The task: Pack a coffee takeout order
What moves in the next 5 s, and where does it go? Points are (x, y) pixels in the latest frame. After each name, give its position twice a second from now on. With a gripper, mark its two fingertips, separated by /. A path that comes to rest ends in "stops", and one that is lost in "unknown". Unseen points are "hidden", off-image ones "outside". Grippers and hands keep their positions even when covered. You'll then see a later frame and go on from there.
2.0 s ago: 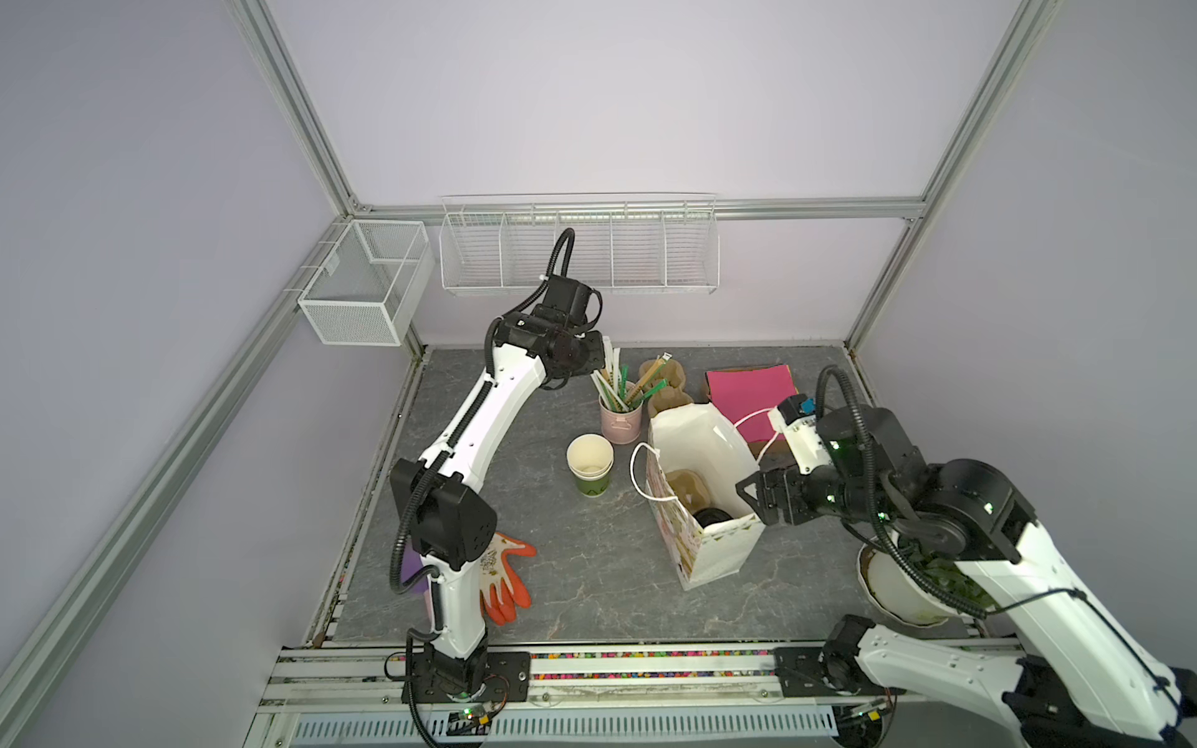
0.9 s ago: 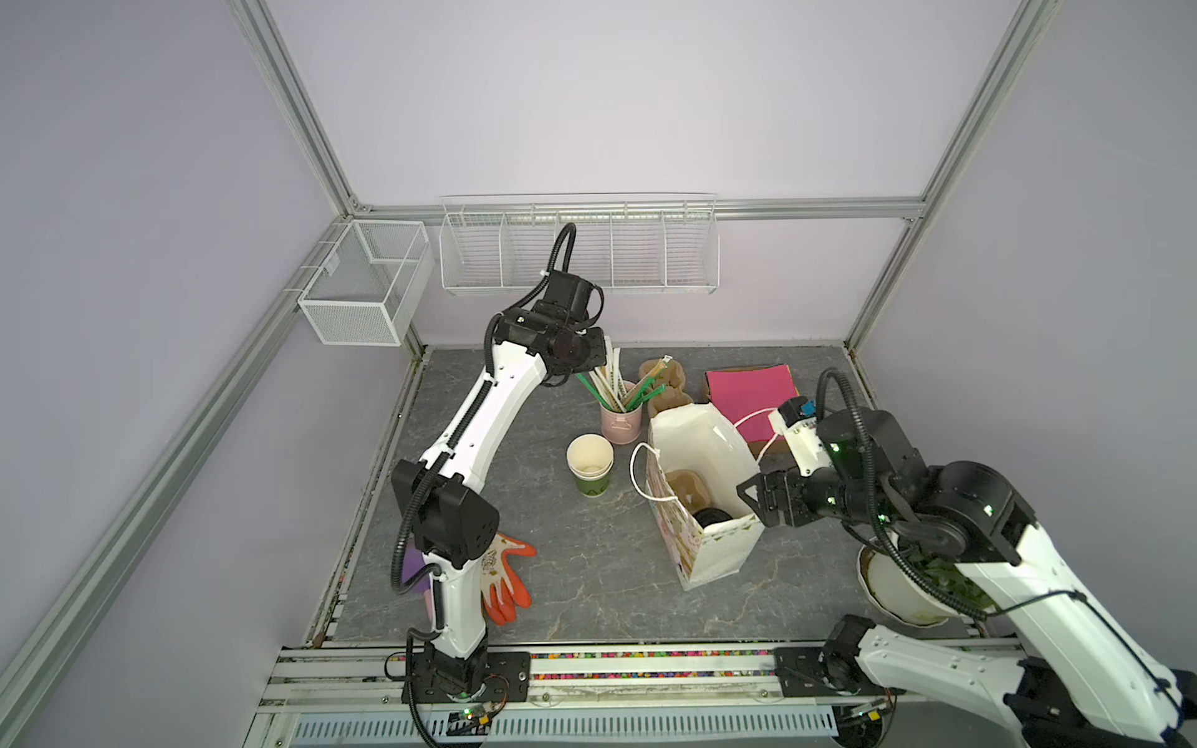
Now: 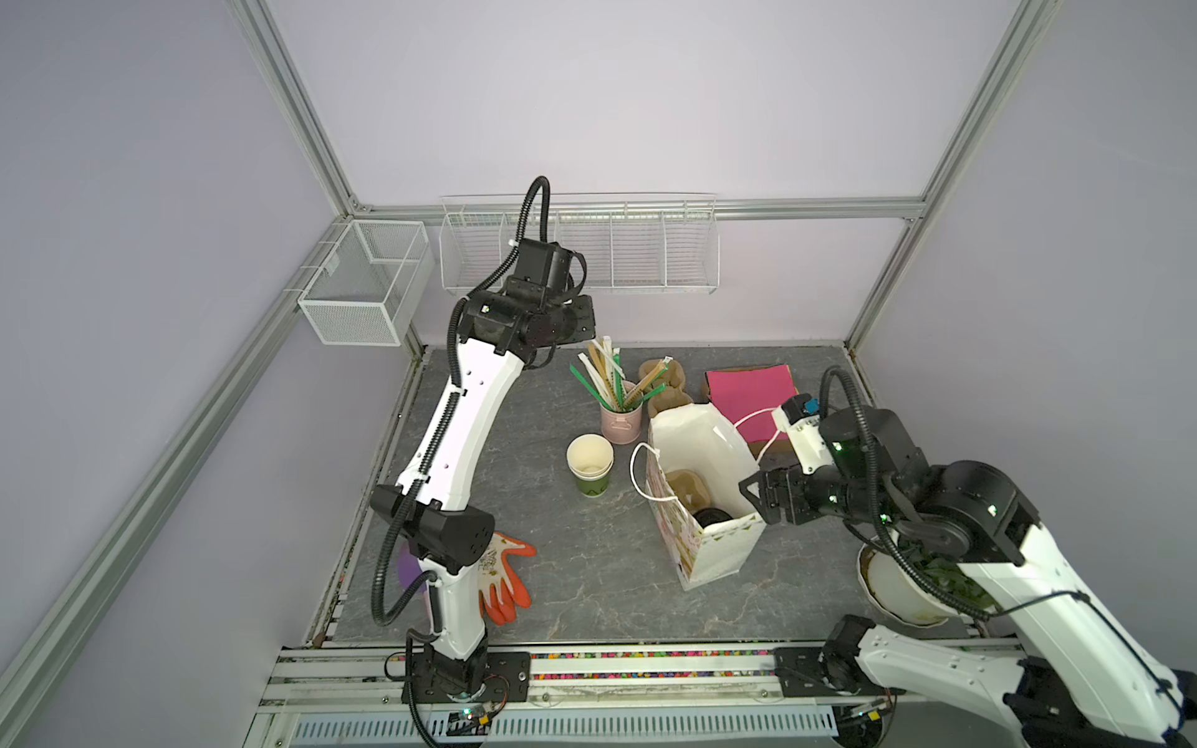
white wrapped straw: (604, 352) (632, 320) (692, 383) (703, 452) (706, 487) (707, 497) hidden hidden hidden hidden hidden
robot's left gripper: (583, 322)/(584, 322) (597, 299)/(598, 299) (668, 358)/(669, 358) (683, 412)/(684, 412) (708, 462)/(709, 463) (705, 444)/(705, 444) (683, 417)/(683, 417) (673, 412)/(696, 426) (593, 384)/(646, 403) (511, 435)/(567, 448) (507, 439)/(563, 449)
robot's right gripper: (741, 487)/(785, 474) (751, 466)/(799, 457) (793, 436)/(846, 438) (798, 431)/(852, 436) (793, 418)/(842, 431) (781, 409)/(823, 427) (777, 406)/(819, 424) (757, 409)/(797, 426) (745, 418)/(786, 429) (747, 420)/(772, 426) (750, 425)/(763, 428)

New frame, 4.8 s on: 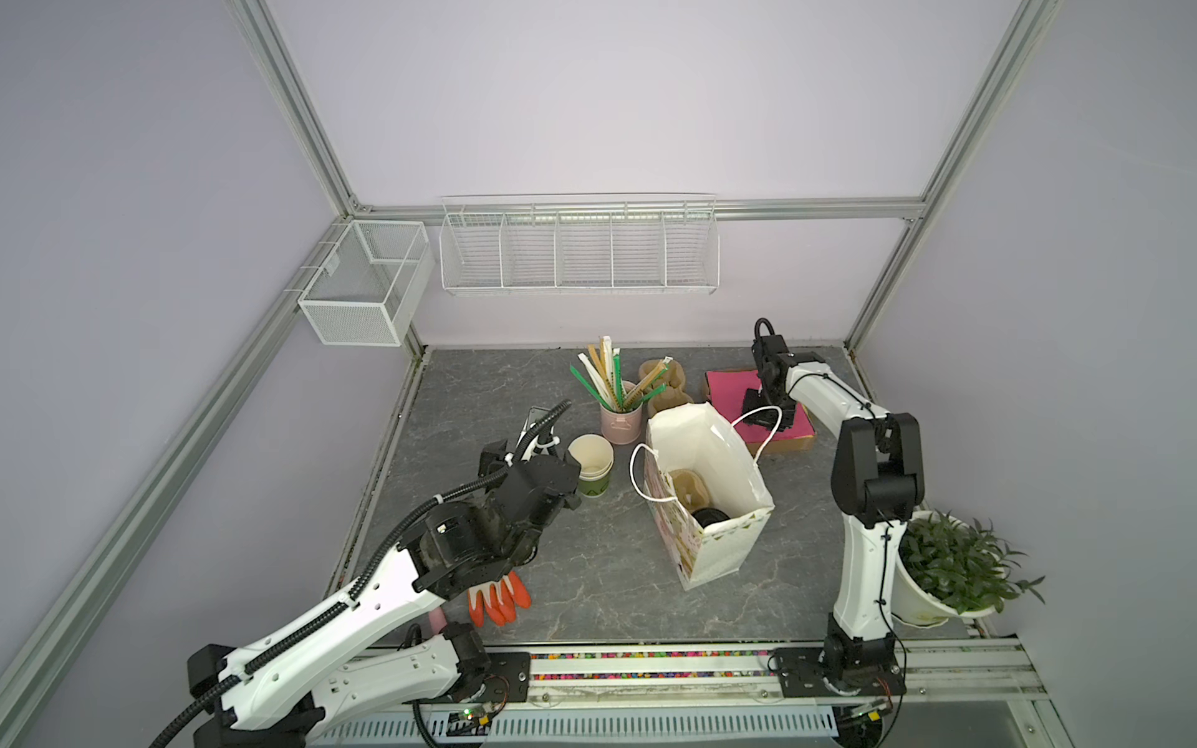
pink napkin: (757, 404) (756, 404) (756, 404) (757, 404) (757, 404) (756, 404) (756, 404) (756, 404) (757, 404) (759, 403) (779, 371)
robot's right gripper: (749, 423)/(767, 427) (754, 428)/(761, 430) (761, 417)/(763, 417) (761, 413)/(764, 413) (754, 407)/(779, 415) (759, 429)/(768, 432) (762, 423)/(771, 425) (763, 423)/(771, 426) (765, 420)/(772, 422) (769, 417)/(771, 418) (791, 381)/(793, 382)

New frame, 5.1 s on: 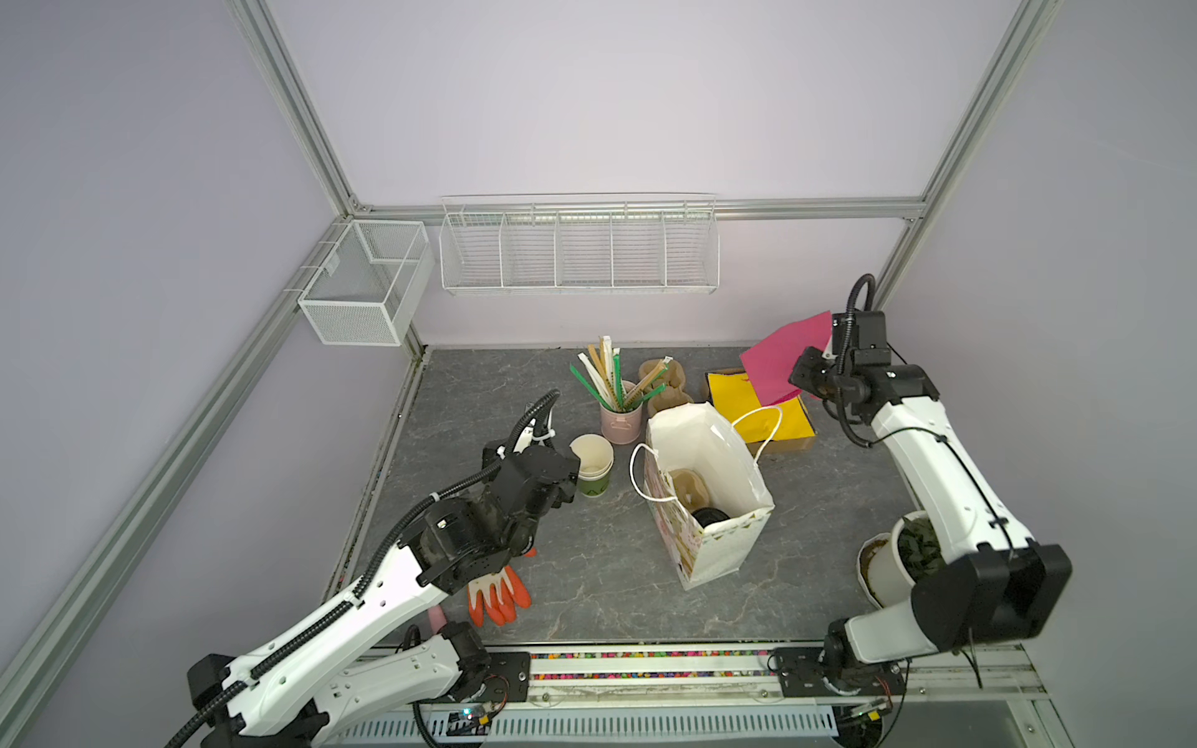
pink napkin: (787, 357) (769, 356) (747, 380) (723, 417) (700, 454) (707, 477) stops
robot's left gripper: (513, 441)/(567, 451) (509, 441)/(563, 450) (506, 441)/(560, 449) (506, 441)/(560, 450) (508, 442)/(562, 450) (509, 442)/(564, 451) (460, 443)/(523, 436) (435, 456)/(486, 432) (427, 467)/(473, 444) (430, 462)/(475, 444) (439, 453)/(484, 438)
robot's right gripper: (802, 371)/(804, 372) (809, 364)/(811, 365) (748, 432)/(751, 431) (715, 474)/(718, 473) (698, 496)/(703, 494) (680, 465)/(716, 451) (800, 394)/(857, 398) (821, 424)/(867, 445) (807, 454)/(851, 465) (789, 447)/(831, 452) (788, 443)/(830, 448)

